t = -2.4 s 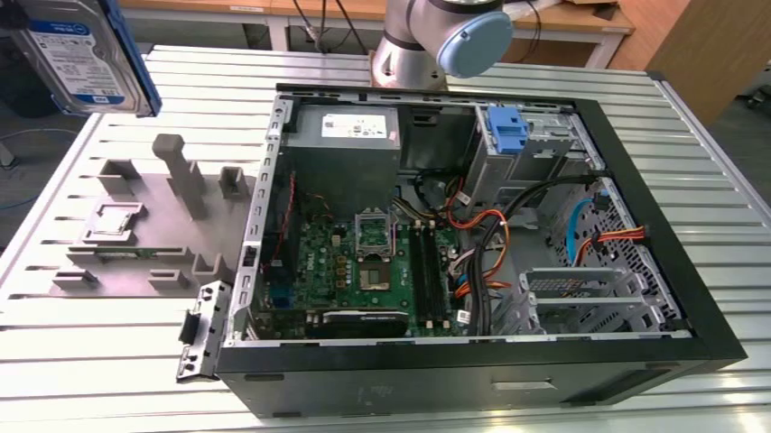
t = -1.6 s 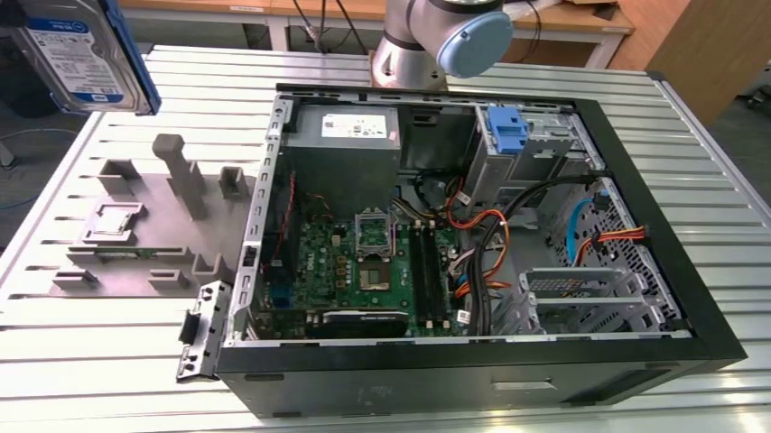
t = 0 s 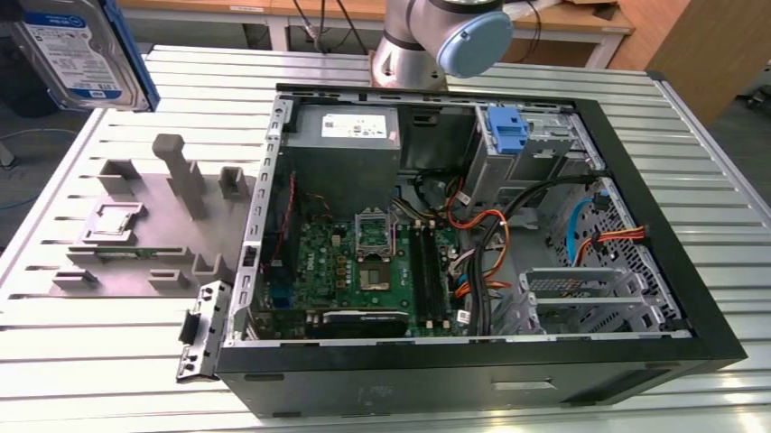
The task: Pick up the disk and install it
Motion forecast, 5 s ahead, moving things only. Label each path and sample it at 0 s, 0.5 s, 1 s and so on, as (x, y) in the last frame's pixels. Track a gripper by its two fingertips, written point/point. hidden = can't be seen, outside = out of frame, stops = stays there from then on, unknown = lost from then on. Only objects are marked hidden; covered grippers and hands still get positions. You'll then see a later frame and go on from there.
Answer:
hard disk in blue caddy: (83, 52) (82, 51) (82, 50) (82, 49) (79, 44) (75, 37) (72, 35) (71, 34) stops
gripper: (28, 20)/(15, 35) (28, 20)/(15, 35) (28, 20)/(15, 34) (28, 19)/(14, 34) (22, 10)/(8, 25) outside outside outside outside outside outside

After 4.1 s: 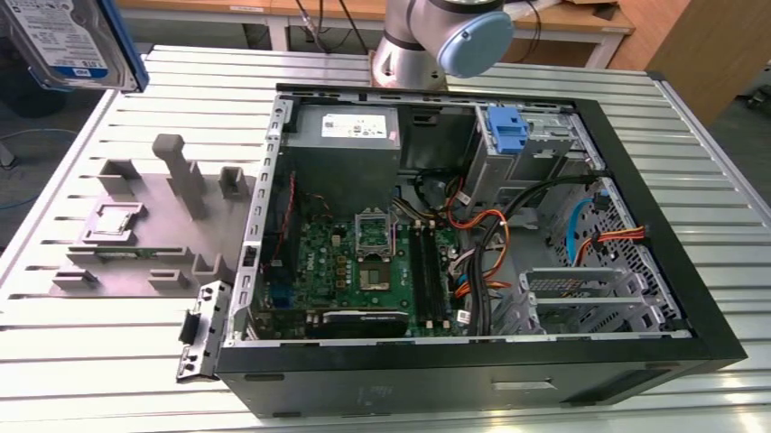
hard disk in blue caddy: (70, 35) (67, 33) (65, 32) (62, 31) (60, 29) (57, 28) stops

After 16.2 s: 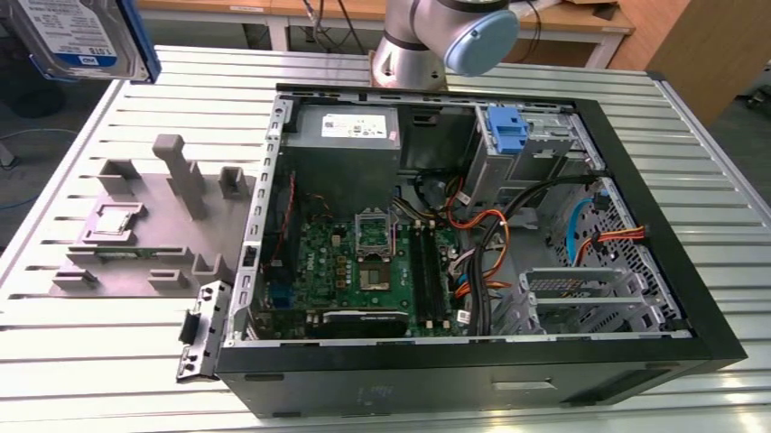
hard disk in blue caddy: (83, 28) (79, 32) (81, 34) (85, 35) (90, 35) (93, 35) (95, 35) (97, 35) (99, 35) (106, 35) (114, 36)

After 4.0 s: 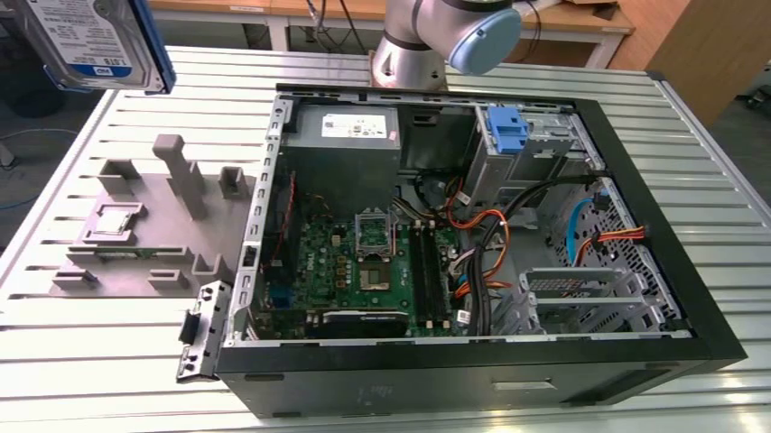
hard disk in blue caddy: (99, 35) (106, 35) (114, 36) (122, 36) (128, 36) (129, 38) (130, 39) (131, 41) (136, 41) stops
gripper: outside outside outside outside outside outside outside outside/(45, 0) outside/(55, 1) stops

